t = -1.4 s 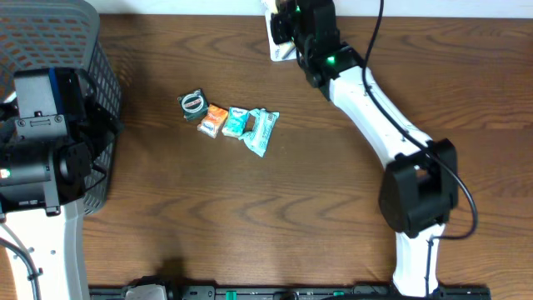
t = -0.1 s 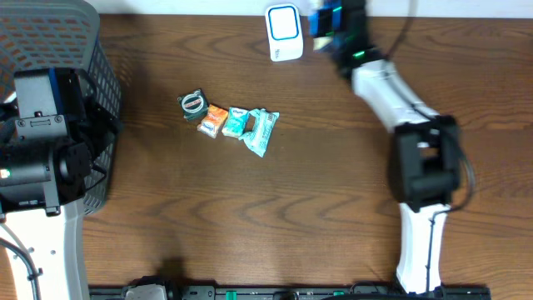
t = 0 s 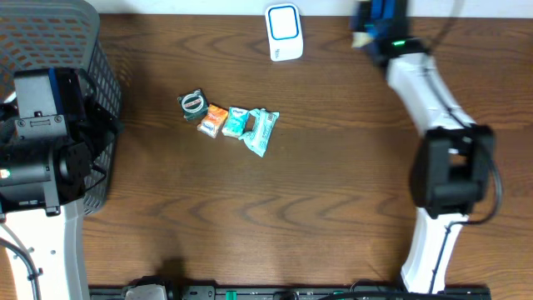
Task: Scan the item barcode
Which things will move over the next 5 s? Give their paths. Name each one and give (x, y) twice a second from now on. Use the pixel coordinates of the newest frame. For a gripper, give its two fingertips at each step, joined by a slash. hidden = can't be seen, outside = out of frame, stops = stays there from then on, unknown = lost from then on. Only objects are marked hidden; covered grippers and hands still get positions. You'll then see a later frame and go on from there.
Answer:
yellow snack bag: (371, 18) (406, 36) (441, 54) (470, 68) stops
light teal wipes packet: (261, 132) (261, 132) (261, 132) (261, 132) (261, 132) (261, 132) (263, 130) (271, 133) (281, 137) (281, 138) hidden
robot's right gripper: (383, 3)/(383, 3) (450, 51)/(487, 62) (388, 49)/(422, 58) (287, 78)/(310, 78) (245, 127)/(271, 125) (251, 135)/(278, 132) (241, 113)/(266, 113) (261, 131)/(284, 131) (287, 137)/(310, 137) (274, 140)/(297, 128) (288, 142)/(294, 138)

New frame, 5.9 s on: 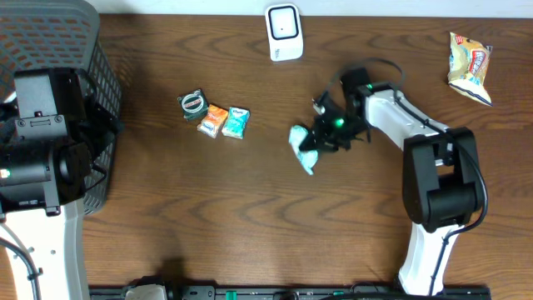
light teal wipes packet: (304, 148) (316, 161) (316, 161) (316, 161) (317, 165) (305, 164) (305, 164) (300, 157) (294, 150) (291, 139) (290, 147)
robot's right gripper: (302, 148)/(304, 149) (337, 149)/(346, 160) (336, 145)/(352, 153) (309, 151)/(325, 153) (316, 157)/(316, 157) (314, 134)/(314, 134) (307, 153)/(322, 155) (298, 164)/(307, 164) (297, 168)/(298, 168) (286, 137)/(286, 138) (287, 144)/(287, 145)

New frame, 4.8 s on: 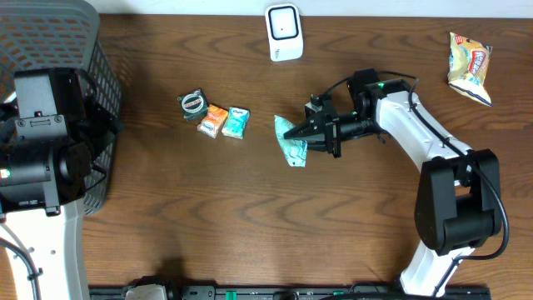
light teal wipes packet: (291, 142) (288, 156) (319, 174) (340, 157) (335, 153) (312, 167) (278, 161) (265, 152) (272, 147) (291, 146) (316, 147)
robot's right gripper: (286, 139)/(287, 140) (283, 155)/(283, 155) (314, 173)/(315, 174) (339, 152)/(340, 152) (338, 144)/(339, 144) (309, 162)/(310, 162) (262, 164)/(262, 164) (262, 148)/(263, 148) (266, 146)/(266, 147) (270, 139)/(271, 140) (313, 146)/(314, 147)

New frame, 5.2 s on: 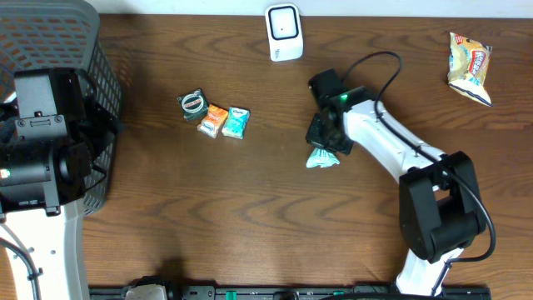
light teal wipes packet: (324, 148) (331, 147) (331, 147) (335, 148) (342, 150) (346, 151) hidden (336, 142) (352, 152) (347, 153) (337, 154)
robot's right gripper: (323, 145)/(324, 145) (319, 140)/(357, 146) (335, 124)/(368, 134) (321, 129)/(346, 136) (330, 139)/(330, 139) (360, 128)/(360, 128) (367, 134)/(368, 134) (314, 157)/(348, 147) (343, 123)/(353, 121) (356, 156)/(356, 156) (327, 151)/(327, 151)

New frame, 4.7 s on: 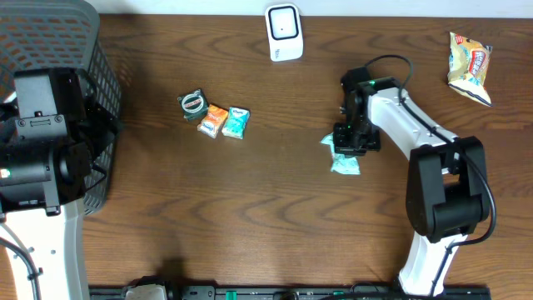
light teal wipes packet: (342, 153) (333, 155) (331, 155) stops
robot's right gripper: (344, 156)/(344, 156) (327, 138)/(327, 138) (330, 141)/(330, 141) (321, 151)/(321, 151) (338, 170)/(338, 170) (324, 165)/(327, 164) (342, 143)/(347, 144) (301, 154)/(306, 154) (339, 173)/(343, 173) (337, 137)/(345, 139) (329, 141)/(345, 144)

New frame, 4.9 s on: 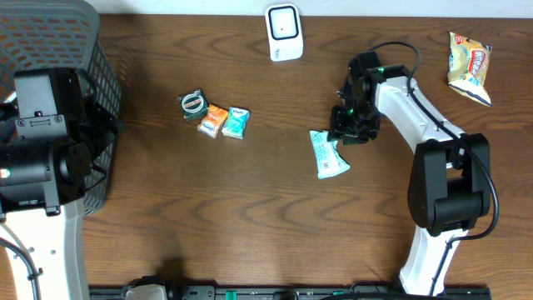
light teal wipes packet: (328, 154) (328, 155) (321, 151) (312, 129) (310, 102) (307, 96) (303, 100) (299, 108) (298, 109) (299, 110) hidden
robot's right gripper: (329, 139)/(343, 142) (324, 144)/(338, 147) (322, 150)/(322, 150) (305, 108)/(305, 108) (310, 86)/(310, 86) (308, 84)/(308, 84) (300, 93)/(300, 93) (296, 97)/(296, 97) (296, 99)/(296, 99) stops

